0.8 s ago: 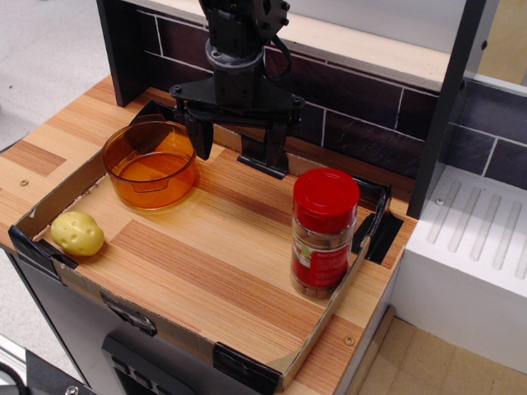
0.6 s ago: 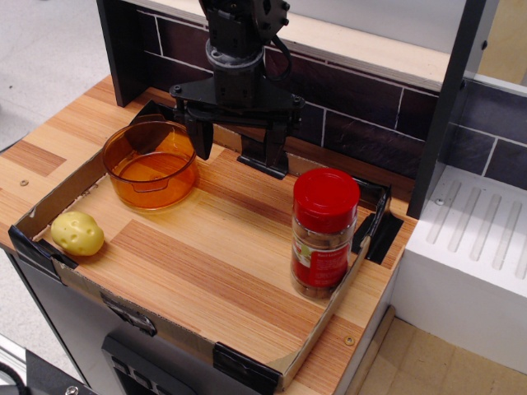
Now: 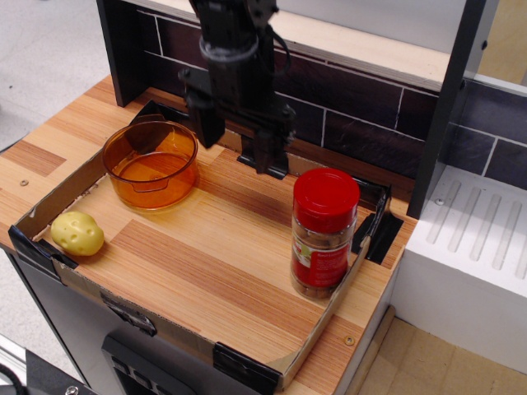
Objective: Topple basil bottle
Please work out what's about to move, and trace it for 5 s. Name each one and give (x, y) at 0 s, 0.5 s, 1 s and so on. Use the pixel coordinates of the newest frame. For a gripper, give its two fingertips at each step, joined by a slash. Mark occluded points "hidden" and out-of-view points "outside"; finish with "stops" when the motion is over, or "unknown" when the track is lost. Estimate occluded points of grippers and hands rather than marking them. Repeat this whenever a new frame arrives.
basil bottle with red cap: (323, 233) (323, 233) (323, 233) (323, 233) (323, 233) (323, 233) (327, 229) (320, 209) (311, 189) (307, 211) (300, 233)
black robot gripper: (208, 147)/(263, 172) (228, 121)/(253, 160) (237, 113)/(234, 161) (258, 130)/(237, 182) (296, 156)/(267, 211) (339, 177)/(306, 235) (346, 187)/(325, 231) (331, 176)/(318, 212) (312, 167)/(304, 202) (286, 206)/(287, 243) (248, 236)/(275, 280)

